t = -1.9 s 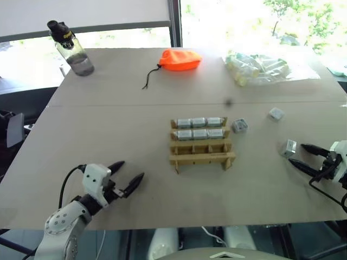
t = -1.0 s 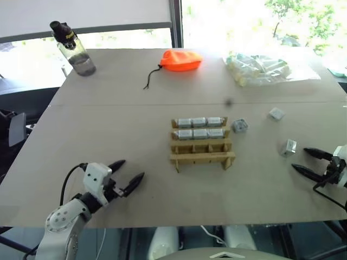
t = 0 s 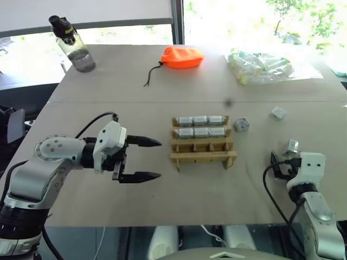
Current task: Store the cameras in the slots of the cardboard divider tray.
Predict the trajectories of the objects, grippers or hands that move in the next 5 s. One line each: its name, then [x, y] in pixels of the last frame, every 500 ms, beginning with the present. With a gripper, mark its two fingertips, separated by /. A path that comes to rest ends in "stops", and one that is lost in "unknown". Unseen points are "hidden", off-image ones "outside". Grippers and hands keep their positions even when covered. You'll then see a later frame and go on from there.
small silver camera: [291, 148] [291, 146] [268, 129] [200, 133] [181, 141] stops
small silver camera: [242, 125] [240, 124] [237, 124] hidden hidden hidden hidden hidden hidden [239, 124] [233, 122]
left gripper: [162, 144]/[162, 175] [161, 145]/[160, 177] [160, 144]/[160, 175] [141, 142]/[150, 172] [132, 144]/[143, 172] [133, 141]/[144, 169] [135, 138]/[146, 167] [140, 137]/[150, 166] [143, 130]/[153, 160] [145, 124]/[155, 153] [153, 116]/[163, 144]
right gripper: [272, 151]/[296, 152] [285, 147]/[299, 146] [261, 130]/[273, 127] [200, 138]/[199, 129] [183, 147]/[183, 134] [183, 147]/[183, 134] [186, 156]/[184, 132] [199, 147]/[202, 120] [212, 139]/[220, 122] [225, 131]/[238, 124] [226, 126]/[237, 121]

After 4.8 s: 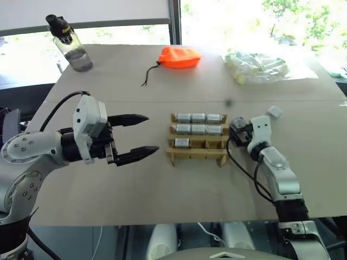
small silver camera: [239, 124] [224, 119] [210, 113] [192, 122] [193, 129] [197, 129] [200, 134] [202, 139] [202, 141] stops
left gripper: [149, 118]/[159, 147] [160, 113]/[169, 140] [170, 109]/[179, 132] [183, 110]/[189, 132] [192, 119]/[194, 132] [193, 121]/[195, 130] [197, 125]/[199, 136] [202, 129]/[203, 142] [205, 128]/[205, 145] [208, 127]/[208, 148] [194, 118]/[199, 141]
right gripper: [230, 128]/[245, 125] [220, 124]/[227, 115] [209, 119]/[209, 105] [197, 129]/[190, 114] [193, 138]/[187, 118] [211, 149]/[213, 122] [241, 171]/[247, 144] [255, 177]/[261, 153] [257, 169]/[265, 146] [258, 160]/[269, 140] [265, 137]/[279, 125]

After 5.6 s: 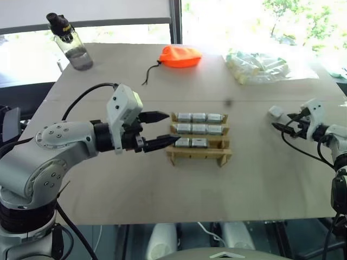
small silver camera: [276, 112] [276, 112] [274, 113] [245, 116] [218, 117] [208, 116] [207, 118] [212, 124] [221, 136] [224, 143] [221, 144]
left gripper: [170, 115]/[181, 137] [171, 121]/[183, 143] [170, 121]/[182, 143] [177, 118]/[188, 139] [189, 110]/[199, 128] [202, 104]/[209, 117] [208, 111]/[212, 118] [213, 116]/[216, 125] [222, 129]/[225, 140] [227, 135]/[230, 149] [226, 133]/[229, 154]
right gripper: [271, 123]/[286, 115] [268, 120]/[284, 111] [268, 118]/[282, 111] [244, 122]/[249, 110] [219, 125]/[217, 108] [209, 123]/[205, 108] [210, 124]/[203, 107] [233, 143]/[234, 118] [258, 169]/[266, 146] [263, 178]/[272, 156] [262, 175]/[272, 153]

